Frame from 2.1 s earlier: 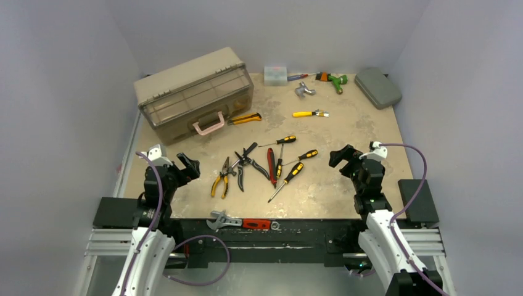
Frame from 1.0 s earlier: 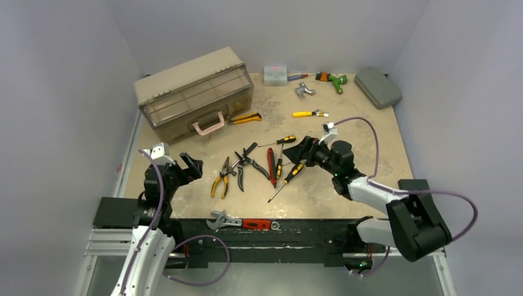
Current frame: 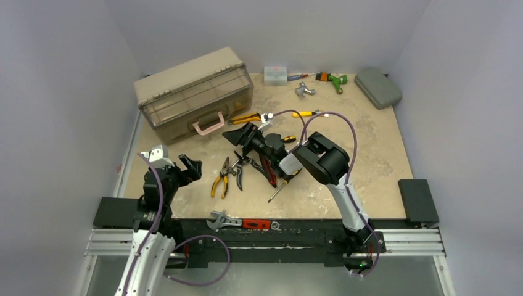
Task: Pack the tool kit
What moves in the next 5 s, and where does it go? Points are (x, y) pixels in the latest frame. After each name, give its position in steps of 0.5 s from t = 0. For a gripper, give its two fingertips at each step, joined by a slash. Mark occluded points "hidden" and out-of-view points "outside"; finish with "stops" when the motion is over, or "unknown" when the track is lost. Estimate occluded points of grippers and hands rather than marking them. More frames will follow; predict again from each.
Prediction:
translucent brown toolbox with pink handle: (195, 96) (195, 96) (194, 95) (194, 96) (198, 98) (201, 100) (203, 102) (205, 102) (208, 104) (214, 114) (220, 122)
robot's right gripper: (224, 134)/(232, 137) (215, 125)/(222, 129) (216, 123)/(217, 124) (220, 123)/(220, 123) (221, 119)/(221, 119) (222, 118)/(222, 118) (223, 114)/(223, 114) (223, 109)/(223, 109) (218, 92)/(221, 96) (224, 64)/(230, 75) (273, 93)/(283, 104)

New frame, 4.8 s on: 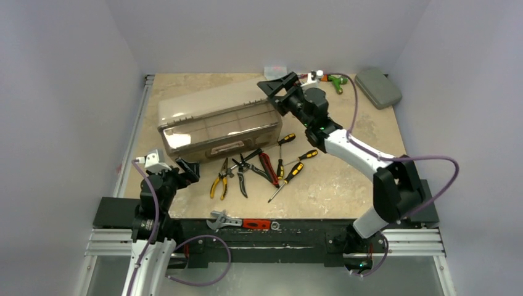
translucent brown toolbox with pink handle: (220, 122) (220, 122) (220, 122) (218, 120) (216, 119) (215, 118) (212, 116) (205, 114) (189, 112) (168, 115) (165, 115)
yellow-handled pliers: (221, 180) (221, 180) (221, 180) (221, 180) (224, 183) (228, 187) stops
large black and yellow screwdriver: (287, 181) (287, 181) (287, 181) (287, 181) (290, 184) (295, 189) (301, 196) (304, 204) (306, 214) (306, 223) (306, 224)
robot's left gripper: (180, 168)/(198, 162) (160, 139)/(182, 127) (144, 95)/(167, 82) (159, 101)/(175, 87) (174, 118)/(187, 103) (177, 119)/(190, 104) (183, 122)/(191, 109) (171, 123)/(176, 112) (139, 127)/(150, 106) (135, 105)/(157, 89) (160, 115)/(187, 110)
robot's right gripper: (258, 83)/(266, 96) (280, 110)/(292, 119) (259, 145)/(271, 150) (232, 141)/(244, 146) (237, 106)/(248, 115) (235, 107)/(245, 116) (231, 100)/(240, 107) (217, 93)/(226, 100) (194, 84)/(203, 89) (220, 87)/(230, 93) (256, 119)/(273, 118)

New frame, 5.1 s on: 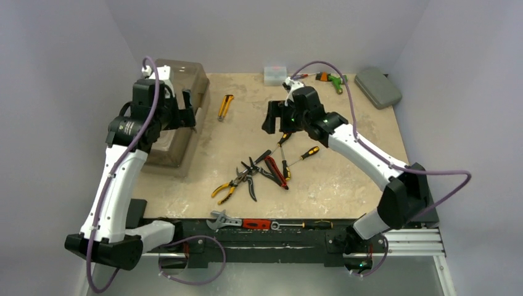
yellow-handled pliers: (229, 188) (229, 188) (228, 188) (227, 188) (228, 187) (229, 186) (246, 172) (262, 163) stops
black-handled pliers: (257, 177) (257, 177) (256, 176) (261, 165) (272, 149) (273, 148) (274, 147) (279, 147) stops
small black-handled hammer: (255, 163) (255, 163) (254, 163) (252, 161) (250, 157) (251, 154) (260, 144) (268, 138) stops
red utility knife: (276, 173) (276, 173) (275, 171) (277, 161) (285, 148) (286, 147) (288, 146) (295, 145) stops
black and yellow screwdriver: (281, 141) (281, 141) (280, 140) (277, 137) hidden (293, 129) stops
small black and yellow screwdriver: (284, 164) (284, 164) hidden hidden hidden (293, 143) (295, 144) hidden hidden hidden hidden
robot's left gripper: (165, 118)/(193, 116) (190, 131)/(215, 136) (205, 169)/(228, 175) (211, 178)/(233, 183) (219, 182)/(239, 188) (232, 180)/(238, 182) (249, 165)/(255, 167) (265, 151)/(278, 154) (215, 116)/(240, 117) (146, 97)/(171, 87) (131, 112)/(148, 97)
robot's right gripper: (263, 126)/(280, 124) (272, 166)/(290, 159) (272, 182)/(289, 173) (270, 169)/(281, 165) (280, 150)/(297, 148) (288, 137)/(308, 136) (303, 139)/(323, 139) (305, 143)/(326, 143) (286, 143)/(306, 144) (247, 125)/(261, 130) (207, 117)/(216, 125)

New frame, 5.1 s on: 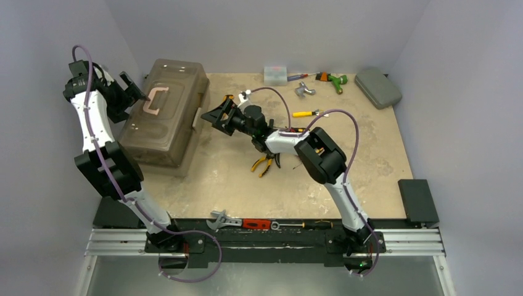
translucent brown toolbox with pink handle: (165, 115) (167, 115) (176, 114) (184, 115) (208, 121) (224, 122) (231, 122) (226, 120) (220, 117) stops
orange utility knife: (226, 107) (226, 107) (226, 107) (228, 107) (255, 113) (265, 116) stops
robot's left gripper: (134, 115)/(149, 99) (144, 112)/(156, 97) (155, 110)/(169, 98) (164, 109)/(180, 100) (189, 113)/(206, 107) (204, 125)/(221, 117) (208, 122)/(225, 114) (200, 119)/(209, 112) (197, 117)/(205, 110) (193, 116)/(201, 108) (192, 114)/(199, 106)
robot's right gripper: (202, 116)/(212, 124) (198, 113)/(205, 123) (203, 113)/(209, 121) (210, 122)/(215, 131) (232, 134)/(237, 142) (257, 120)/(262, 129) (261, 121)/(268, 129) (258, 123)/(263, 133) (253, 107)/(253, 116) (254, 105)/(250, 115) (253, 103)/(248, 114)

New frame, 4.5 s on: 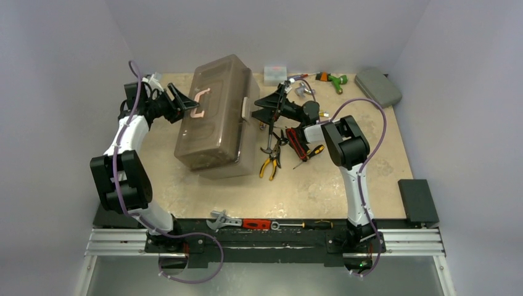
translucent brown toolbox with pink handle: (217, 117) (216, 116) (216, 116) (223, 122) (228, 128) (229, 128) (234, 128) (233, 128) (230, 128) (228, 126) (234, 121)
robot's left gripper: (193, 116)/(200, 108) (191, 114)/(199, 106) (190, 112)/(197, 104) (193, 125)/(199, 119) (201, 147)/(206, 142) (199, 146)/(204, 141) (200, 144)/(205, 139) (208, 140)/(214, 136) (201, 135)/(207, 131) (192, 132)/(199, 128) (210, 110)/(216, 107)
robot's right gripper: (254, 104)/(250, 115) (253, 103)/(247, 114) (250, 104)/(245, 114) (247, 99)/(241, 107) (245, 98)/(237, 104) (250, 93)/(246, 96) (262, 109)/(277, 113) (261, 127)/(271, 132) (251, 116)/(260, 121) (240, 116)/(249, 121) (259, 117)/(264, 124)

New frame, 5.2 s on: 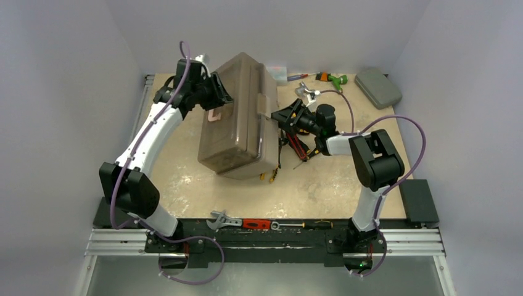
translucent brown toolbox with pink handle: (239, 117) (235, 119) (235, 119) (233, 118) (232, 117) (231, 117) (230, 116) (228, 116) stops
robot's left gripper: (227, 105)/(234, 102) (225, 107)/(240, 103) (202, 110)/(225, 104) (212, 113)/(222, 107) (206, 112)/(215, 105) (206, 111)/(213, 104) (204, 111)/(210, 104) (189, 117)/(204, 106) (199, 113)/(225, 115) (226, 116)/(252, 130) (221, 119)/(244, 131)
robot's right gripper: (269, 118)/(273, 125) (269, 146)/(272, 151) (269, 143)/(277, 150) (276, 140)/(283, 147) (275, 125)/(281, 132) (269, 111)/(273, 118) (254, 110)/(257, 115) (249, 109)/(252, 113) (247, 108)/(248, 112) (244, 106)/(245, 110) (244, 105)/(245, 109)

